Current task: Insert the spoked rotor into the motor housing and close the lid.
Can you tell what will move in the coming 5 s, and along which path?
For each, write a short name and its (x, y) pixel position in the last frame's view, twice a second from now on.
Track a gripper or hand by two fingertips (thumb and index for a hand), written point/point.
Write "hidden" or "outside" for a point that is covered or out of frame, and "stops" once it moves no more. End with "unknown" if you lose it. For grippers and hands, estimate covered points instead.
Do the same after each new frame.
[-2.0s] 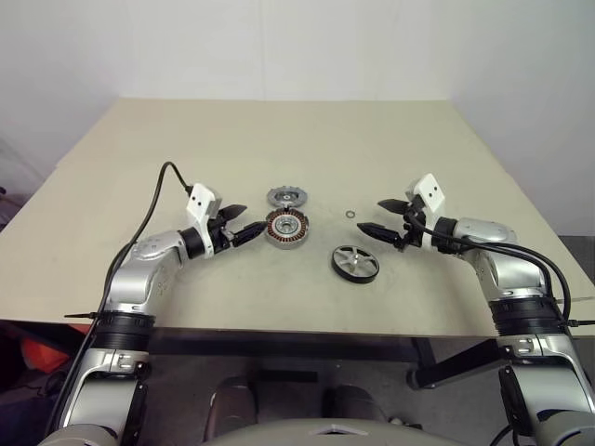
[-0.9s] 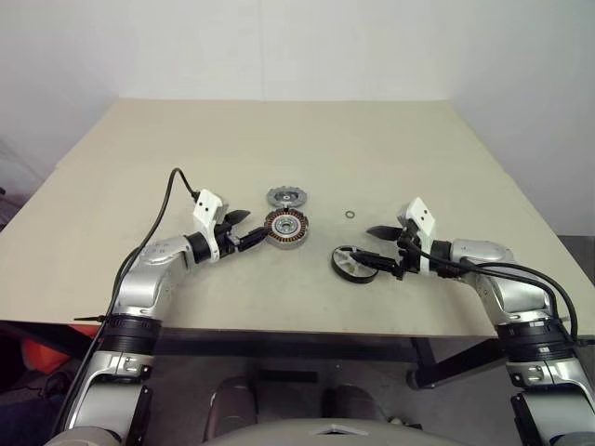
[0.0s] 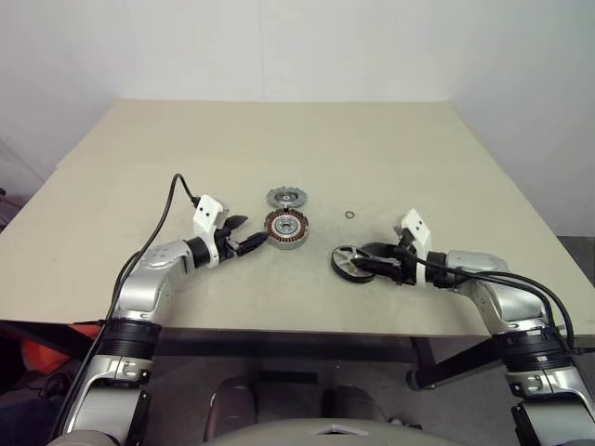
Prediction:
spoked rotor with black rim: (354, 264) (354, 265) (355, 262) (381, 214) (389, 214) (388, 215) (387, 215) hidden hidden hidden (384, 215)
motor housing with copper coils: (286, 229) (286, 229) (286, 229) (286, 229) (286, 229) (286, 229) (285, 230) (285, 227) (293, 224) (305, 235) (305, 248)
grey metal motor lid: (287, 197) (287, 197) (287, 198) (287, 198) (287, 198) (287, 198) (285, 198) (292, 196) (310, 198) (326, 208) (331, 221)
right gripper: (351, 261)/(359, 248) (351, 262)/(360, 249) (352, 257)/(356, 252) (374, 208)/(382, 201) (358, 223)/(368, 208) (328, 249)/(330, 229) (309, 249)/(306, 228) (297, 243)/(297, 225) (298, 241)/(298, 223) (309, 248)/(308, 233) (308, 258)/(305, 246)

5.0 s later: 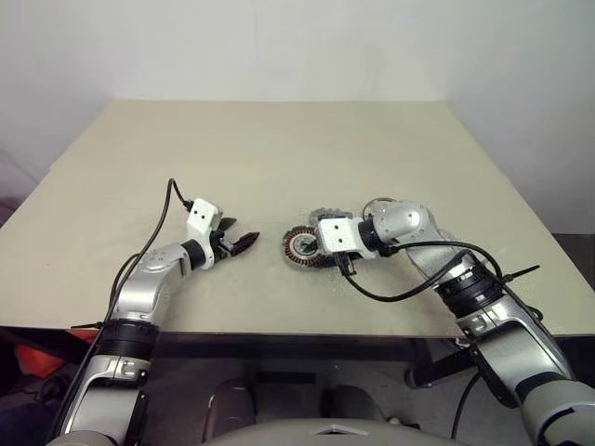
spoked rotor with black rim: (384, 215) (384, 215) (384, 216) (381, 215) (380, 215) (381, 215) (389, 216) (397, 218) (401, 218) (401, 218) hidden
right gripper: (308, 258)/(305, 246) (304, 227)/(307, 212) (336, 201)/(340, 190) (343, 206)/(348, 195) (348, 212)/(353, 201) (344, 214)/(349, 207) (346, 210)/(351, 203) (347, 207)/(353, 200) (348, 207)/(353, 200) stops

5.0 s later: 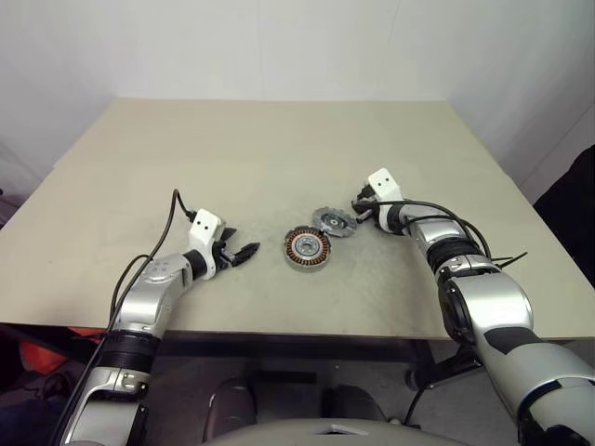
right gripper: (352, 206)/(352, 202) (336, 205)/(337, 202) (314, 233)/(318, 230) (312, 243)/(316, 237) (305, 249)/(310, 235) (304, 244)/(308, 233) (303, 245)/(306, 241) (302, 245)/(306, 242) (300, 234)/(303, 230) stops

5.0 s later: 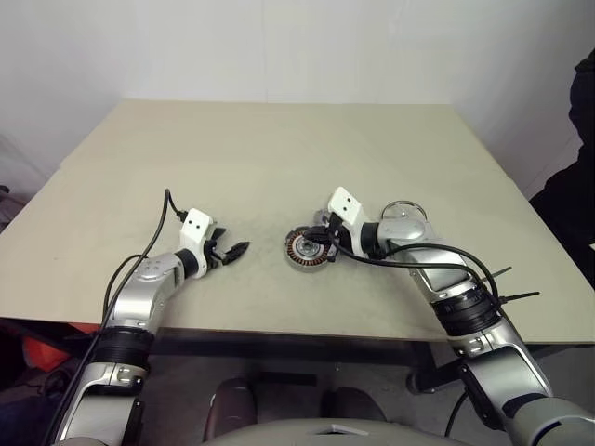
spoked rotor with black rim: (403, 218) (403, 218) (403, 218) (403, 218) hidden (399, 216) (334, 192) (264, 220) stops
left gripper: (249, 242)/(226, 229) (249, 243)/(226, 230) (250, 243)/(227, 230) (250, 243)/(226, 230) (256, 238)/(232, 225) (267, 234)/(245, 220) (264, 235)/(242, 222) (255, 233)/(233, 221) (250, 230)/(229, 222) (252, 228)/(234, 226) (257, 215)/(249, 220)
right gripper: (302, 234)/(306, 230) (299, 244)/(303, 240) (307, 238)/(308, 232) (309, 239)/(314, 234) (361, 201)/(375, 194) (424, 194)/(440, 184) (412, 196)/(427, 186) (388, 203)/(406, 194) (370, 217)/(387, 206) (346, 230)/(356, 218) (345, 226)/(355, 215)
human hand: outside outside (538, 187)/(532, 183) outside outside (411, 177)/(389, 190) (340, 179)/(326, 176) (275, 207)/(269, 201) (284, 196)/(278, 190) outside outside

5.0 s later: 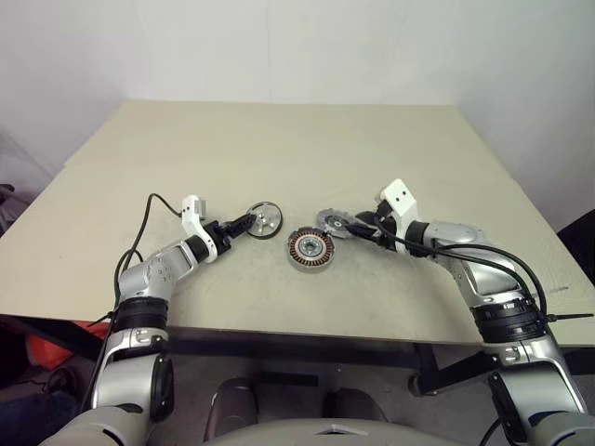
spoked rotor with black rim: (263, 220) (270, 217) (268, 217) (266, 216) (274, 215) (276, 216) (299, 211) (299, 211) (299, 211) (297, 211) (296, 198)
left gripper: (256, 216)/(248, 220) (275, 214)/(266, 219) (273, 209)/(267, 214) (271, 202)/(267, 208) (281, 200)/(277, 204) (276, 198)/(274, 204) (271, 213)/(267, 219) (271, 207)/(266, 214) (264, 210)/(260, 214) (260, 216)/(258, 218) (259, 218)/(255, 219)
right gripper: (345, 227)/(355, 216) (343, 220)/(355, 210) (347, 218)/(359, 209) (352, 217)/(365, 208) (358, 216)/(370, 207) (356, 216)/(369, 206) (354, 216)/(366, 207) (348, 213)/(361, 204) (317, 203)/(326, 194) (291, 214)/(302, 203) (291, 197)/(299, 191)

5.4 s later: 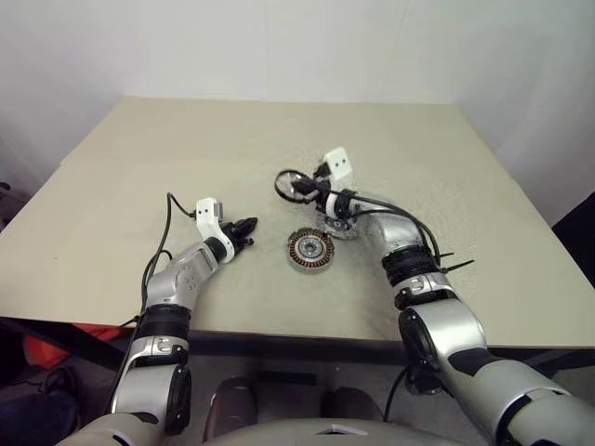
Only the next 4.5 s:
spoked rotor with black rim: (295, 187) (310, 168) (299, 189) (293, 202) (294, 203) (294, 203) (290, 203) stops
left gripper: (258, 218)/(254, 220) (271, 183)/(267, 188) (285, 199)/(280, 200) (289, 210)/(281, 207) (289, 206)/(275, 200) (293, 209)/(276, 203) (295, 210)/(280, 204) (295, 209)/(281, 203) (292, 210)/(279, 203) (289, 210)/(282, 205)
right gripper: (291, 184)/(297, 180) (315, 169)/(319, 164) (306, 191)/(310, 186) (300, 203)/(303, 197) (300, 204)/(303, 198) (300, 204)/(303, 198) (295, 204)/(298, 198) stops

